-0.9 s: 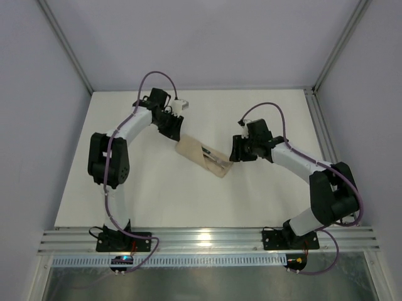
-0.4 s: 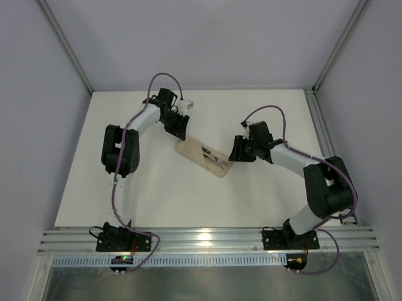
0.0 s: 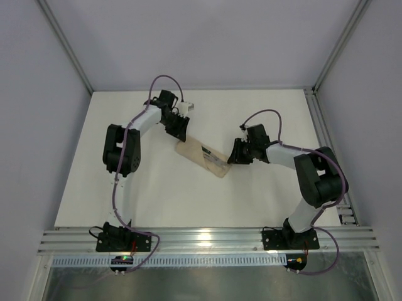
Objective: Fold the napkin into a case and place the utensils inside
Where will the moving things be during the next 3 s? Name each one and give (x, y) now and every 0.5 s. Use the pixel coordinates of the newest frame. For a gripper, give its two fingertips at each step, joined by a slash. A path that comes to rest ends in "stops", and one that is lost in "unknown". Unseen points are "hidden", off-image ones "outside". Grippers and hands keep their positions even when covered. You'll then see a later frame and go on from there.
beige folded napkin with utensils: (203, 156) (198, 154) (189, 144) (176, 137) (169, 131) stops
robot's left gripper: (182, 140)/(185, 141) (175, 140)/(179, 141) (157, 135)/(163, 137) (151, 138)/(157, 140) (147, 137)/(154, 138) (143, 132)/(150, 134) (119, 135)/(128, 136)
robot's right gripper: (229, 162)/(232, 162) (224, 153)/(225, 153) (213, 136)/(213, 136) (196, 125)/(196, 126) (189, 120)/(192, 121) (191, 107)/(205, 111) (227, 92)/(245, 95)

